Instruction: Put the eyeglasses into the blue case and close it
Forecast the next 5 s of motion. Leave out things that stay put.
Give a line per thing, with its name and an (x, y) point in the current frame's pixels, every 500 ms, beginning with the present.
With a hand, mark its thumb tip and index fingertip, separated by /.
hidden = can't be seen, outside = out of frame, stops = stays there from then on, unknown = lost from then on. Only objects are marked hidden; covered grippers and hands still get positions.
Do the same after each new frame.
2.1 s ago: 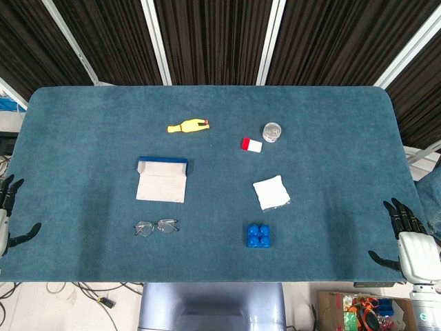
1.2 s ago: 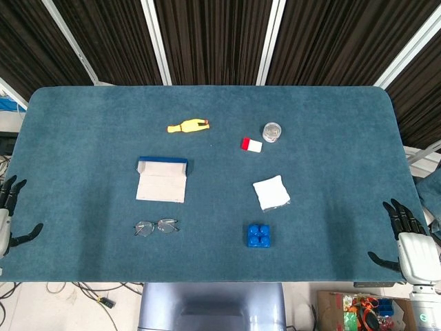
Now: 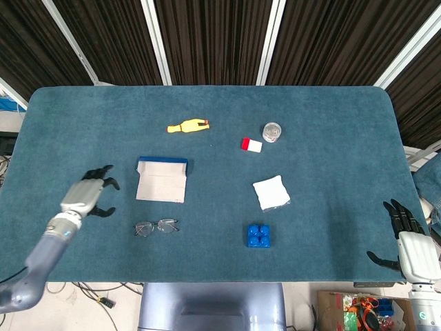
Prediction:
wire-rimmed eyeglasses: (156, 227) (156, 227) (156, 227) (156, 227) (156, 227) (155, 226) (155, 223) (154, 215) (154, 195) (157, 180) (161, 174)
left robot hand: (114, 208)/(118, 189) (144, 218)/(147, 205) (150, 224)/(153, 213) (151, 228)/(154, 218) (152, 226)/(154, 221) (154, 225)/(155, 221) (154, 222)/(155, 218) (153, 214)/(154, 210) (153, 195)/(154, 192) (155, 181)/(157, 178) (159, 175)/(160, 172)

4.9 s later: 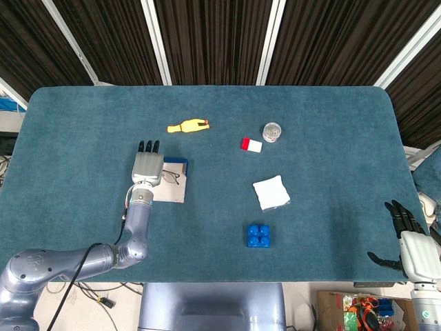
left robot hand: (158, 175)/(160, 172) (161, 175)/(162, 172) (163, 172)/(164, 169) (164, 170)/(165, 165) (166, 171)/(166, 165) (165, 176)/(168, 164) (160, 184)/(165, 161) (152, 194)/(157, 167) (157, 198)/(160, 170) (160, 197)/(164, 170) (160, 194)/(164, 167)

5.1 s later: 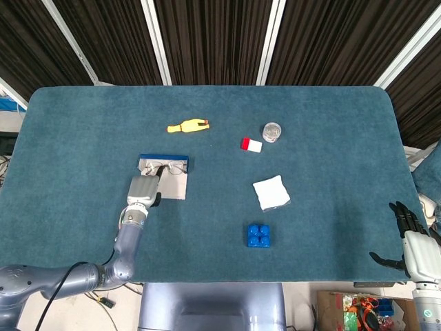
wire-rimmed eyeglasses: (166, 168) (165, 165) (165, 165) (165, 165) (165, 165) (165, 165) (165, 164) (166, 160) stops
blue glasses case: (163, 177) (163, 177) (163, 175) (163, 175) (163, 175) (163, 175) (163, 174) (164, 167) (165, 161) stops
left robot hand: (160, 193)/(163, 166) (160, 188)/(163, 161) (160, 186)/(163, 159) (161, 192)/(166, 165) (156, 205)/(165, 174) (158, 200)/(167, 172) (159, 196)/(170, 172) (160, 186)/(170, 166) (160, 176)/(166, 163) (158, 179)/(161, 165) (156, 180)/(159, 165)

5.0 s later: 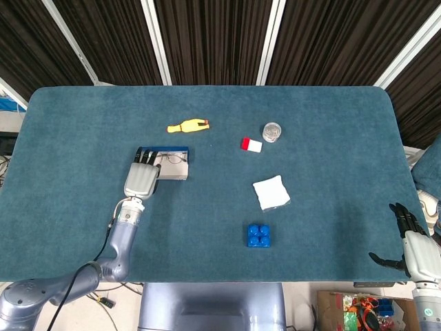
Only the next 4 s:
wire-rimmed eyeglasses: (166, 158) (163, 170) (161, 177) hidden hidden hidden hidden hidden hidden
blue glasses case: (164, 163) (161, 173) (160, 177) (160, 175) (159, 174) stops
left robot hand: (156, 180)/(159, 165) (150, 188)/(152, 173) (148, 188)/(151, 173) (151, 179)/(154, 163) (150, 172)/(153, 155) (152, 168)/(155, 145) (148, 168)/(153, 138) (122, 183)/(126, 150) (93, 202)/(96, 167)

